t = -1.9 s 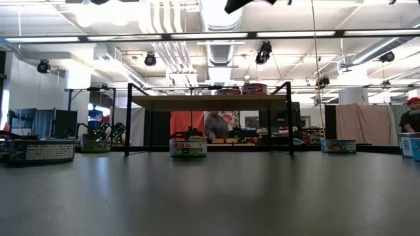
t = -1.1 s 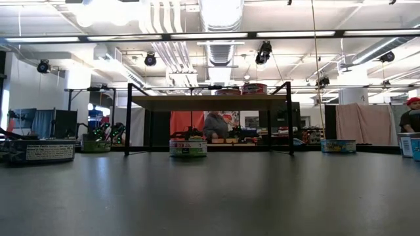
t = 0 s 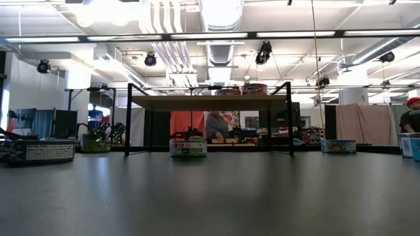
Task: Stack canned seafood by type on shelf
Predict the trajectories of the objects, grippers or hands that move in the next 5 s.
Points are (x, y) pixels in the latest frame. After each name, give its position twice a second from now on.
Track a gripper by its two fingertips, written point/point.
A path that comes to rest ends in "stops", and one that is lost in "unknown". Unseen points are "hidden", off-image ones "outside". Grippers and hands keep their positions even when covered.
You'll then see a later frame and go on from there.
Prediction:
blue Wild Planet salmon can: hidden (318, 151) (314, 151) (321, 152) (363, 153) (353, 153) (332, 153) (247, 151) (191, 150) (177, 149) (151, 148)
left gripper: outside outside outside (125, 15)/(129, 13) (111, 30)/(116, 27) (113, 29)/(118, 26) (124, 34)/(130, 30) (118, 58)/(123, 54) (120, 85)/(125, 81) (135, 116)/(139, 112) (116, 134)/(133, 131)
right gripper: outside (390, 75)/(399, 75) (309, 101)/(316, 103) (266, 123)/(272, 126) (354, 127)/(362, 127) (337, 125)/(344, 125) outside outside (261, 130)/(268, 134) (221, 133)/(227, 136) (221, 132)/(227, 135)

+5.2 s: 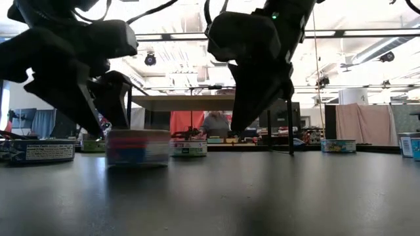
blue Wild Planet salmon can: (138, 148) (132, 149) (142, 149) (157, 150) (168, 150) (167, 150) (167, 150) (169, 150) (172, 151) (177, 150) (188, 149)
left gripper: (100, 137)/(125, 136) (98, 135)/(123, 134) (91, 140)/(118, 140) (87, 146)/(119, 147) (87, 151)/(127, 151) (73, 136)/(122, 143) (83, 141)/(123, 142) (83, 153)/(124, 149) (81, 156)/(126, 152) (99, 146)/(135, 145) (103, 140)/(146, 144)
right gripper: (232, 131)/(238, 134) (217, 127)/(223, 131) (212, 133)/(220, 137) (215, 138)/(223, 143) (217, 139)/(226, 144) (207, 134)/(214, 137) (211, 145)/(219, 148) (220, 154)/(229, 158) (229, 143)/(237, 147) (234, 133)/(241, 137) (236, 147)/(243, 150)

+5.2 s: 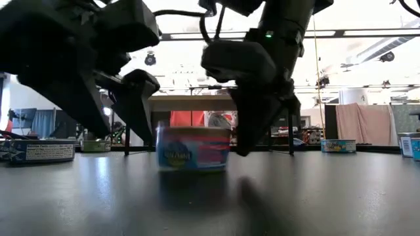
blue Wild Planet salmon can: (193, 149) (186, 150) (176, 150) (175, 150) (175, 150) (192, 150) (203, 151) (211, 138) (204, 80) (212, 52) (214, 55)
left gripper: (105, 137)/(150, 144) (121, 143)/(154, 139) (91, 149)/(136, 151) (91, 130)/(123, 133) (121, 158)/(144, 146) (178, 159)/(182, 146) (201, 171)/(201, 153) (220, 158)/(212, 143) (211, 91)/(190, 92) (220, 54)/(200, 63) (219, 57)/(201, 65)
right gripper: (237, 153)/(244, 156) (218, 146)/(226, 150) (215, 147)/(221, 150) (246, 146)/(252, 149) (254, 156)/(261, 159) (237, 152)/(245, 155) (242, 153)/(251, 156) (250, 153)/(259, 156) (256, 70)/(263, 73) (244, 17)/(248, 20) (235, 24)/(239, 27)

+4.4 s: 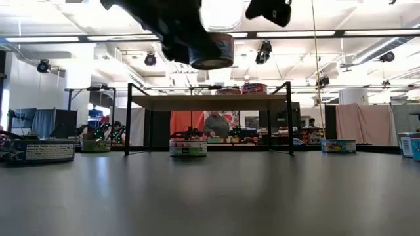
blue Wild Planet salmon can: (211, 51) (214, 55) (218, 61) (222, 73) (222, 80) (225, 78) (226, 80) stops
left gripper: (220, 54)/(199, 63) (219, 56)/(201, 65) (220, 62)/(204, 69) (223, 75)/(208, 80) (223, 82)/(209, 89) (227, 80)/(212, 89) (228, 83)/(212, 90) (227, 85)/(211, 91) (224, 84)/(210, 91) (221, 84)/(209, 90) (216, 89)/(203, 94)
right gripper: (246, 16)/(250, 19) (237, 22)/(241, 26) (227, 35)/(230, 39) (219, 58)/(221, 60) (219, 67)/(222, 69) (218, 69)/(222, 71) (220, 73)/(223, 75) (221, 76)/(225, 78) (224, 76)/(227, 78) stops

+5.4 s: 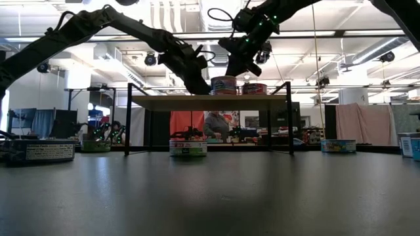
left gripper: (211, 92)/(199, 96) (210, 91)/(198, 97) (205, 80)/(198, 90) (201, 58)/(200, 75) (201, 57)/(196, 75) (201, 75)/(188, 90) (190, 100)/(182, 102) (199, 116)/(196, 119) (197, 131)/(193, 132) (194, 125)/(189, 127) (179, 116)/(175, 118)
right gripper: (224, 77)/(228, 79) (226, 65)/(229, 67) (225, 53)/(229, 56) (228, 45)/(232, 47) (239, 37)/(242, 39) (248, 28)/(251, 31) (250, 24)/(253, 27) outside outside outside outside

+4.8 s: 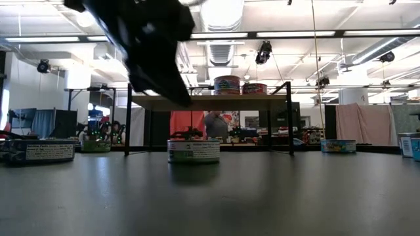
green Bumble Bee tuna can: (194, 151) (194, 151) (206, 152) (209, 152) (209, 152) (209, 152) (230, 152) (262, 153) (264, 153) (272, 153) (273, 154)
left gripper: (191, 104)/(187, 107) (161, 134)/(158, 134) (175, 134)/(172, 135) (176, 124)/(172, 127) (173, 135)/(168, 137) (169, 161)/(165, 163) (209, 162)/(205, 163) (238, 150)/(234, 153) (229, 162)/(225, 165) (252, 168)/(248, 163) (266, 171)/(258, 163)
right gripper: outside outside outside (329, 29)/(336, 31) (332, 38)/(341, 41) (335, 52)/(348, 57) (342, 55)/(353, 59) (351, 63)/(360, 65) (341, 92)/(353, 94) (316, 135)/(325, 138) (297, 158)/(306, 161)

